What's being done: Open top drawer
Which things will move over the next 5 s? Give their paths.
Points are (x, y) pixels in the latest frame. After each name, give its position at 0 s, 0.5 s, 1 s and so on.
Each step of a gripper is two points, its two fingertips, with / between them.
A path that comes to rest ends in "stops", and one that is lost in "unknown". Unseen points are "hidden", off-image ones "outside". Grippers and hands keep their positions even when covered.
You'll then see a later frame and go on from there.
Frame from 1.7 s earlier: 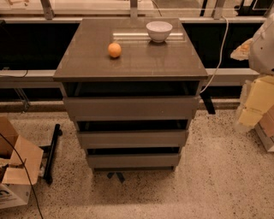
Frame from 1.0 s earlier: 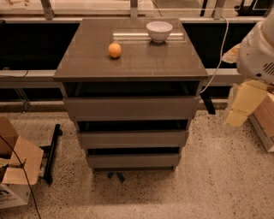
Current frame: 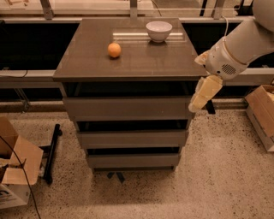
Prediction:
robot gripper with yellow fingers: (192, 110)/(196, 60) (181, 115)/(189, 72) (171, 120)/(183, 83) (168, 117)/(182, 86) (165, 115)/(180, 89) (164, 113)/(178, 93) (168, 107)/(176, 95) (167, 109)/(175, 96) (167, 108)/(175, 95) (167, 108)/(174, 95) (163, 113)/(173, 95)

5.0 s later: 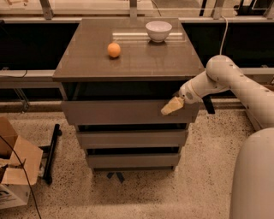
grey top drawer: (131, 102) (131, 103) (131, 104) (131, 105) (131, 106) (131, 107) (132, 109) (132, 111) (132, 113) stops
robot gripper with yellow fingers: (163, 113)/(173, 95) (164, 118)/(179, 96) (165, 118)/(179, 99) (167, 115)/(178, 101) (166, 118)/(178, 101) (166, 123)/(182, 102) (167, 128)/(183, 105) (168, 132)/(183, 110) (168, 135)/(183, 113) stops

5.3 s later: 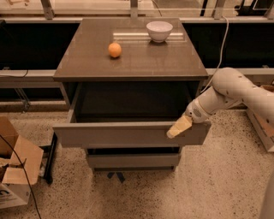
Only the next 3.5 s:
grey top drawer: (132, 115) (132, 115) (132, 115) (132, 115) (132, 115) (132, 118) (131, 121) (131, 124)
robot gripper with yellow fingers: (169, 135)/(183, 115) (169, 135)/(183, 115) (169, 136)/(183, 115) (169, 141)/(184, 117) (170, 145)/(186, 119) (173, 141)/(186, 122) (177, 140)/(186, 123) (174, 147)/(187, 125)

